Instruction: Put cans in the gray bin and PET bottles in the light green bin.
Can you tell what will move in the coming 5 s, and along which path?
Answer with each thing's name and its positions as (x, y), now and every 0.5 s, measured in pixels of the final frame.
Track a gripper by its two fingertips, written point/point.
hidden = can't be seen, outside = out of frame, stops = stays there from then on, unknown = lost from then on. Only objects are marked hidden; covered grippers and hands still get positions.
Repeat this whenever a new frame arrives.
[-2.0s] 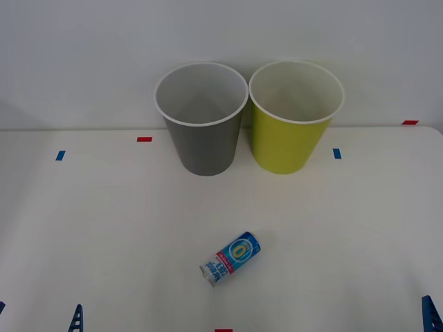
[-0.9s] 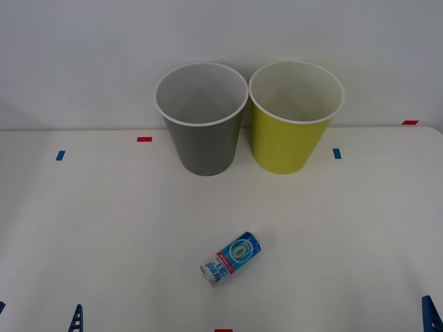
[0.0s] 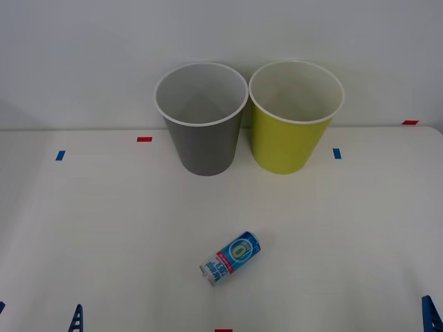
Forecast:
robot's left gripper: (76, 309)/(5, 306) (76, 309)/(5, 306) (76, 309)/(5, 306) (76, 309)/(5, 306) (75, 322)/(8, 314) (109, 299)/(57, 274) (144, 290)/(102, 257) (171, 274)/(134, 237) (180, 273)/(145, 235) (194, 258)/(161, 220) (204, 254)/(169, 217)

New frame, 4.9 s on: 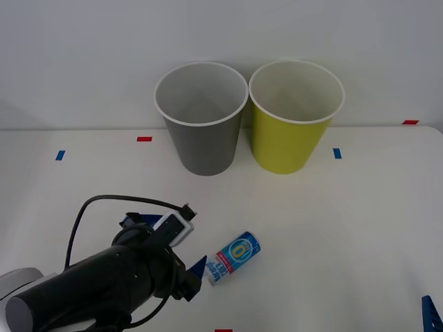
robot's left gripper: (203, 257)/(168, 220) (212, 253)/(177, 215) (222, 255)/(187, 218) (223, 250)/(190, 212) (229, 252)/(198, 213) (231, 255)/(202, 215) (242, 255)/(214, 215) (248, 258)/(219, 218) (254, 258)/(226, 219) (260, 263)/(230, 227) (248, 270)/(218, 235)

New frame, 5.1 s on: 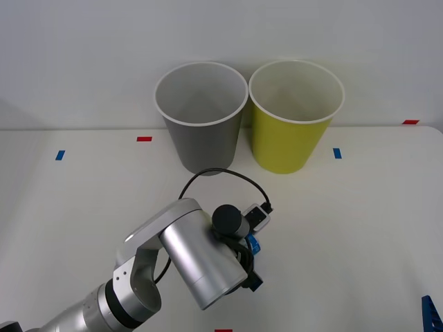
blue and white drink can: (230, 259) (230, 259) hidden hidden hidden (228, 242) (216, 215) (195, 180) (174, 143) (154, 98) (136, 42)
robot's left gripper: (250, 269)/(219, 235) (256, 268)/(225, 235) (257, 269)/(226, 236) (247, 257)/(237, 246) (242, 252)/(242, 251) (238, 231)/(237, 230) (225, 200)/(225, 199) (214, 158)/(213, 157) (192, 123)/(190, 122) (156, 75)/(155, 75) (131, 7)/(130, 7)

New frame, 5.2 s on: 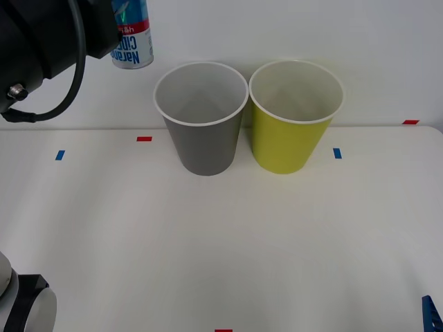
blue and white drink can: (129, 19) (156, 11) (182, 3) (197, 4) (204, 10) (205, 18) (220, 26) (219, 28) (215, 29) (202, 99) hidden
robot's left gripper: outside outside outside outside outside outside (229, 1)/(228, 1) (227, 2)/(226, 2) (221, 3)/(218, 3) (240, 9)/outside (241, 8)/outside

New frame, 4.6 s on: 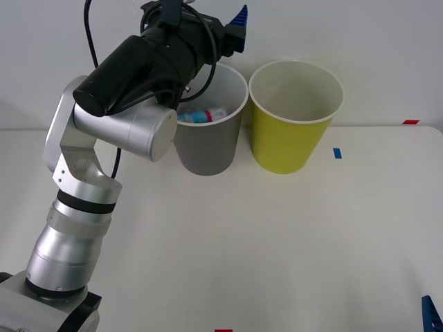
robot's left gripper: (242, 10)/outside (240, 6)/outside (215, 22)/(159, 8) (170, 57)/(111, 46) (135, 111)/(74, 102) (108, 137)/(46, 131) (93, 170)/(33, 166) (98, 227)/(41, 224) (88, 275)/(24, 271) (79, 311)/(11, 307) (78, 314)/(9, 310)

